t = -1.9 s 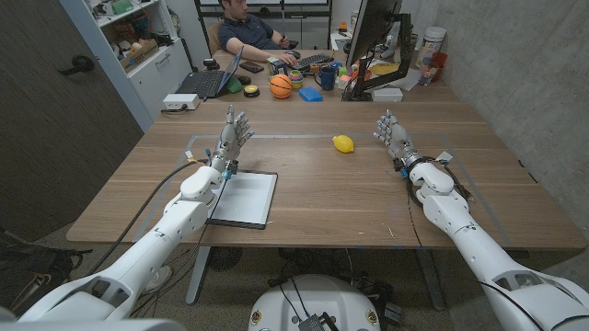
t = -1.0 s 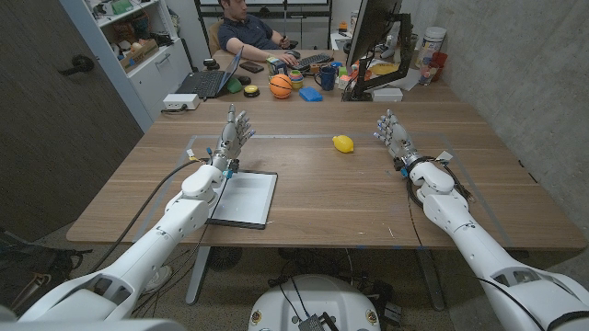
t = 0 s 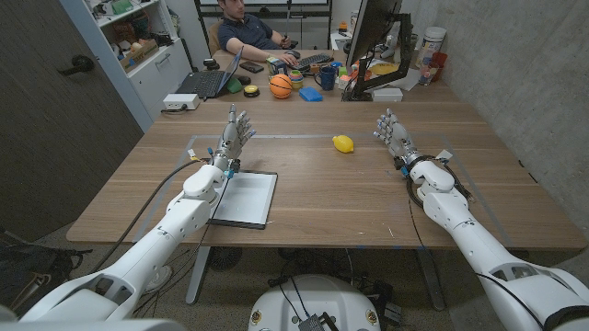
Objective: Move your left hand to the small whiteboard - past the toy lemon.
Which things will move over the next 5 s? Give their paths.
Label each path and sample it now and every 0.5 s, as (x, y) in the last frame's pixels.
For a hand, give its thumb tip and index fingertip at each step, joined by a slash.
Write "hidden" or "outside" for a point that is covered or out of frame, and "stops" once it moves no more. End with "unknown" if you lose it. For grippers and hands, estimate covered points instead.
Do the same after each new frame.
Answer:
human hand on the left: (294, 61)/(299, 59) (294, 61)/(299, 59) (293, 60)/(297, 59) (291, 60)/(296, 58) (292, 59)/(297, 56) (292, 59)/(297, 56) (292, 59)/(297, 56) (292, 59)/(297, 56) (292, 59)/(297, 56) (281, 37)/(288, 38) (270, 17)/(278, 25)

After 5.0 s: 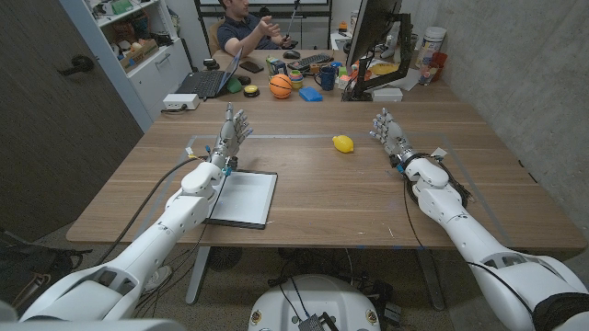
left robot hand: (229, 103)/(242, 110) (228, 103)/(241, 110) (227, 97)/(233, 100) (231, 99)/(226, 91) (238, 107)/(225, 88) (248, 124)/(234, 98) (255, 140)/(240, 110) (256, 152)/(243, 120) (255, 159)/(243, 129) (253, 165)/(243, 138) (251, 171)/(244, 146)
right robot hand: (384, 109)/(378, 115) (382, 109)/(376, 115) (381, 108)/(375, 114) (373, 109)/(367, 116) (368, 109)/(362, 116) (369, 109)/(362, 115) stops
human hand on the left: (270, 17)/(278, 25) (275, 6)/(279, 5) (245, 12)/(250, 12) (245, 12)/(251, 12) (245, 12)/(252, 12) (245, 12)/(253, 12) (246, 9)/(253, 9) (248, 6)/(254, 3) (248, 9)/(254, 8) (243, 10)/(247, 8) (239, 11)/(239, 8)

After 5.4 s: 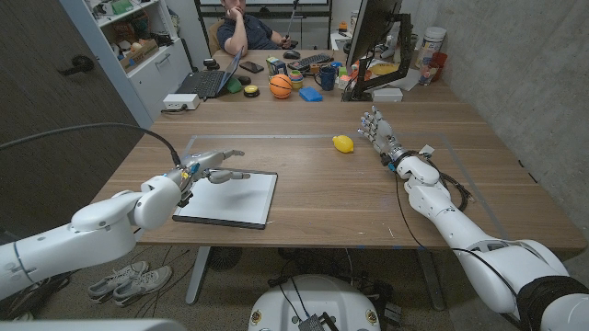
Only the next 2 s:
left robot hand: (249, 176)/(244, 154) (247, 180)/(244, 161) (246, 183)/(244, 166) stops
human hand on the left: (235, 12)/(233, 8) (235, 13)/(234, 10) (237, 15)/(232, 12) (265, 36)/(265, 33) (292, 57)/(298, 54)

